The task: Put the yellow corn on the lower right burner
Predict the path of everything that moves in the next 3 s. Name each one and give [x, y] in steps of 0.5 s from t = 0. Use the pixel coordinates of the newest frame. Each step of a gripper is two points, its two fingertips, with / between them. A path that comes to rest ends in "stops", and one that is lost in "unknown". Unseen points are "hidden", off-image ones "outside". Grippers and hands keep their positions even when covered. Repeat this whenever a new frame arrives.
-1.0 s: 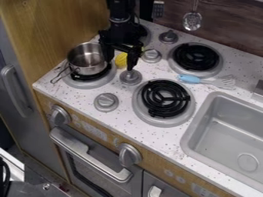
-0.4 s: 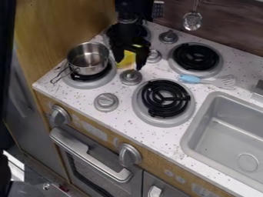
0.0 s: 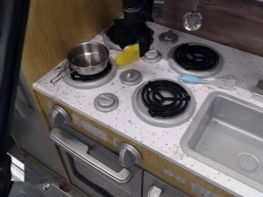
yellow toy corn: [129, 56] [132, 56] [135, 56] [139, 57] [144, 74] [161, 86] [162, 88]
black robot gripper: [123, 49]/[142, 56] [121, 57]/[139, 65] [121, 63]/[138, 70] [125, 65]/[140, 72] [129, 84]/[143, 91] [145, 97]/[160, 103] [143, 97]/[161, 107]

